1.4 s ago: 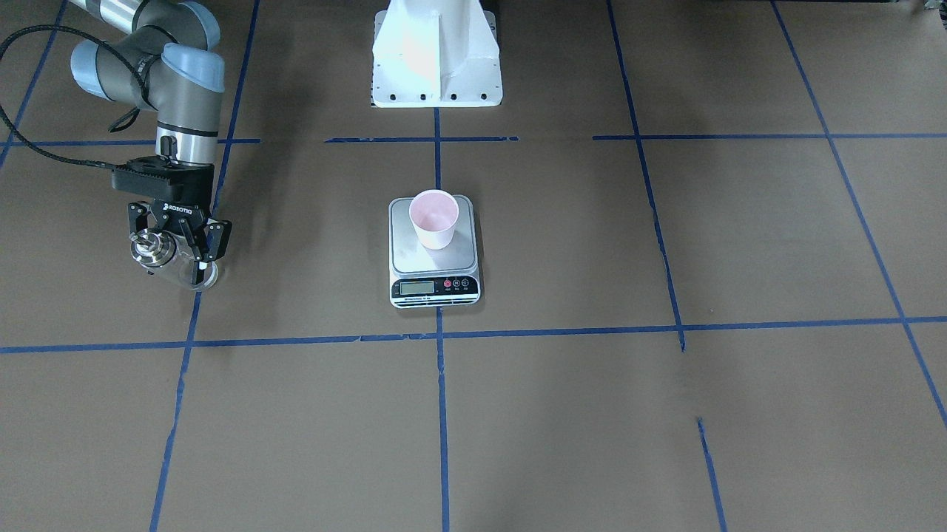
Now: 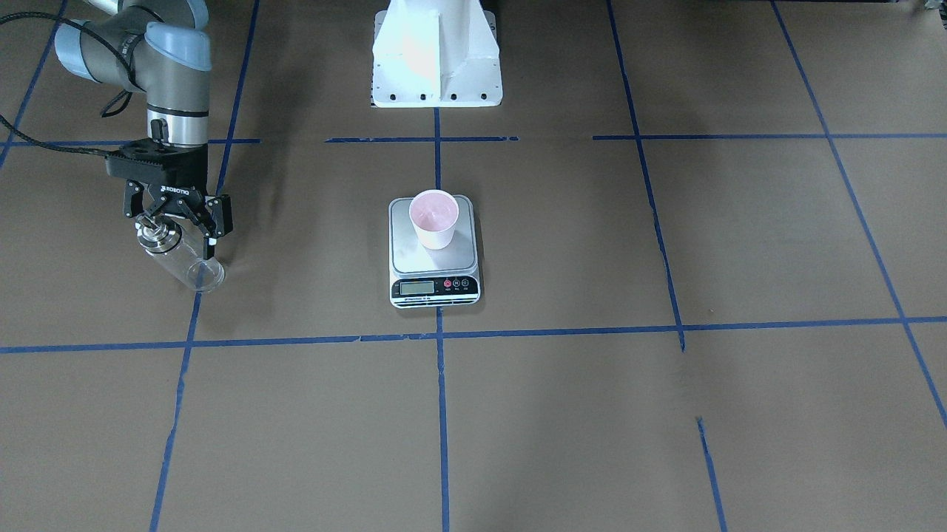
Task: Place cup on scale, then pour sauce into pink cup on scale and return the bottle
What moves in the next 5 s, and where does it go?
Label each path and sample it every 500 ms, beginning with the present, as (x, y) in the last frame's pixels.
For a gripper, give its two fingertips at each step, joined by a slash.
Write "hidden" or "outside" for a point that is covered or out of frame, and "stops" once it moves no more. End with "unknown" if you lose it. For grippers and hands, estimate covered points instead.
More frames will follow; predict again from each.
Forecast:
robot's right gripper: (207, 259)/(153, 248) (210, 228)/(157, 219) (224, 197)/(171, 188) (239, 134)/(186, 125) (229, 90)/(173, 80) (175, 90)/(106, 84) (20, 157)/outside outside outside outside outside

